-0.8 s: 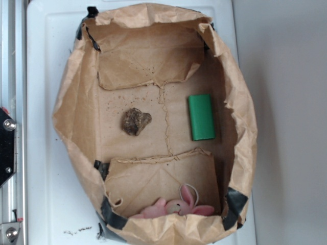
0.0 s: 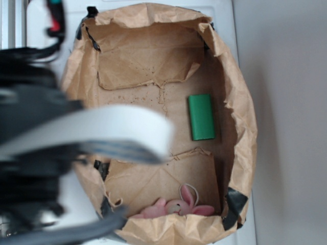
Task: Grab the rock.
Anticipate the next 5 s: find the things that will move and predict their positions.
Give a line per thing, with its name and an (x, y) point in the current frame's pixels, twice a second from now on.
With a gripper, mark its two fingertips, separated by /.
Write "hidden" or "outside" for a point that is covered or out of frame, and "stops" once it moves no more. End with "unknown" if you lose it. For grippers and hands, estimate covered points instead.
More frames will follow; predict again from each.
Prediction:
black robot gripper: (31, 199)/(31, 122) (118, 184)/(117, 112) (148, 149)/(146, 84) (147, 149)/(144, 86) (143, 149)/(141, 88) (138, 150)/(136, 92) (136, 150)/(135, 95) (135, 150)/(134, 97) (135, 150)/(134, 98) (137, 149)/(136, 100) (138, 135)/(137, 109)

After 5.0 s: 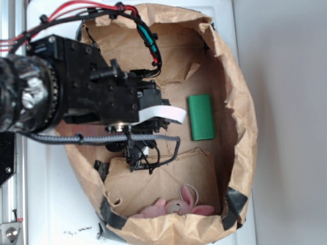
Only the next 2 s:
black robot gripper: (138, 135)/(137, 109) (135, 138)/(134, 111) (135, 139)/(132, 108) (135, 138)/(130, 103) (134, 146)/(126, 109)

